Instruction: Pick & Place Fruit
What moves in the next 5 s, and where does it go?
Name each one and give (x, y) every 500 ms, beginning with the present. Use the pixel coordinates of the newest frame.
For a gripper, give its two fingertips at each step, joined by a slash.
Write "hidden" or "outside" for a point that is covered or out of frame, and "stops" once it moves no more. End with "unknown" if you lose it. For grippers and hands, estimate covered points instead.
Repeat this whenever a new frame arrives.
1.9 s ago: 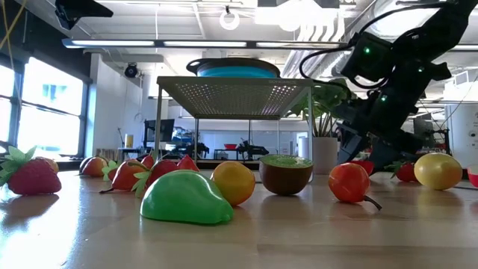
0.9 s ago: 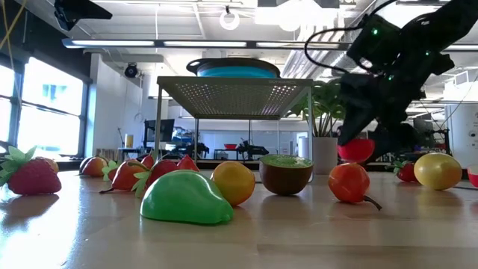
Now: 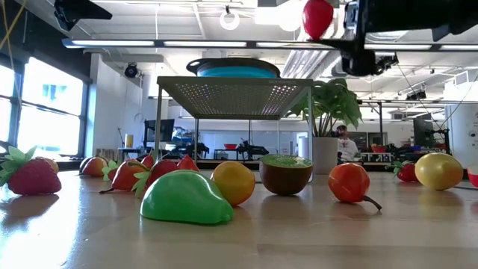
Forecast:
red toy fruit half: (317, 18) hidden (255, 1) (247, 31) (247, 55) (251, 60) hidden hidden hidden hidden hidden
robot's right gripper: outside/(306, 36) outside outside (230, 24)/(242, 43) (239, 49)/(253, 59) (241, 54)/(254, 57) (239, 53)/(254, 57) (247, 15)/(256, 22) (293, 11)/(295, 18) (354, 45)/(354, 51) (383, 95)/(383, 97)

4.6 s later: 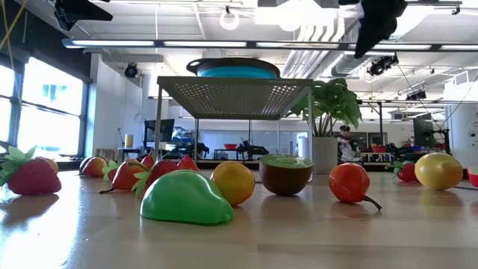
red toy strawberry: (405, 172) (405, 172) (405, 172) (405, 172) (405, 172) (399, 166) (385, 150) (371, 135) (346, 106) (302, 58) (258, 10)
robot's right gripper: (360, 54)/(359, 59) (382, 105)/(383, 106) (384, 130)/(394, 132) (378, 140)/(400, 142) (392, 167)/(415, 167) (394, 179)/(413, 180) (397, 181)/(410, 181) (380, 166)/(392, 170) (331, 79)/(337, 94) (293, 6)/(295, 21) (251, 7)/(256, 18)

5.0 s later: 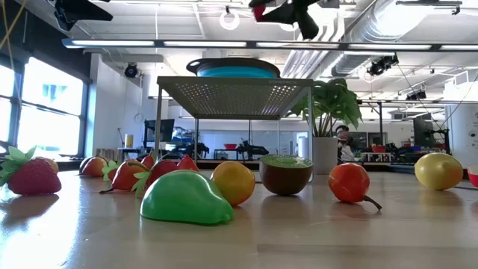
robot's right gripper: (251, 7)/(256, 18) (224, 38)/(230, 45) (229, 61)/(236, 65) (229, 67)/(234, 69) (225, 77)/(231, 78) (224, 75)/(229, 77) (226, 74)/(234, 75) (230, 44)/(238, 50) (238, 9)/(245, 18) outside outside

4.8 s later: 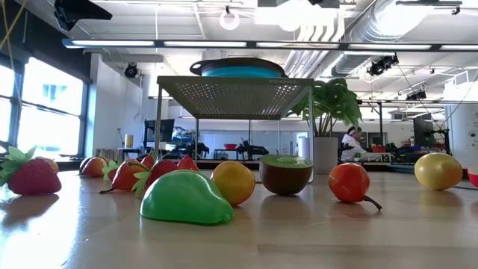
robot's left gripper: (113, 7)/outside (112, 6)/outside (112, 6)/outside (108, 12)/outside (107, 16)/outside stops
robot's right gripper: outside outside outside outside/(335, 7) (361, 32)/(364, 40) (380, 49)/(384, 57) (392, 60)/(398, 67) (382, 70)/(382, 70) (378, 59)/(378, 59) (388, 58)/(389, 58) (391, 73)/(415, 84)

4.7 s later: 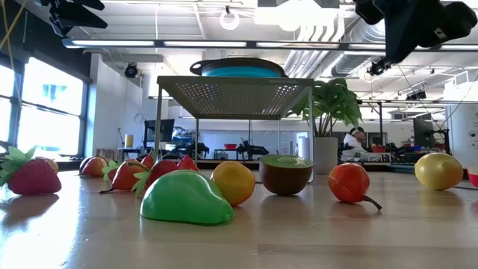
yellow toy lemon: (438, 171) (438, 171) (438, 171) (432, 171) (438, 171) (447, 172) stops
robot's right gripper: (393, 62)/(398, 66) (397, 91)/(430, 99) (420, 139)/(456, 144) (414, 168)/(451, 174) (413, 180)/(446, 187) (415, 180)/(441, 186) (433, 185)/(470, 191) (430, 184)/(466, 191) (427, 184)/(463, 190) stops

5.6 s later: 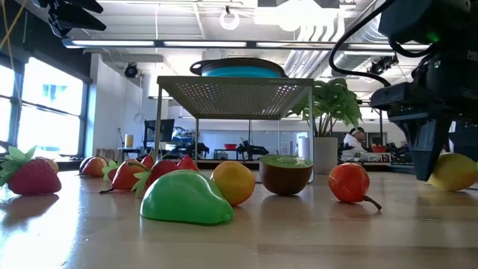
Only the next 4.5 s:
yellow toy lemon: (451, 172) (449, 172) (438, 167) (385, 130) (301, 42) (278, 5) hidden hidden hidden hidden
robot's right gripper: (422, 183)/(458, 190) (421, 182)/(458, 190) (420, 182)/(449, 188) (361, 138)/(382, 153) (283, 23)/(289, 49) outside (224, 1)/(233, 13) (224, 61)/(234, 65) (229, 72)/(239, 75) (228, 74)/(238, 79)

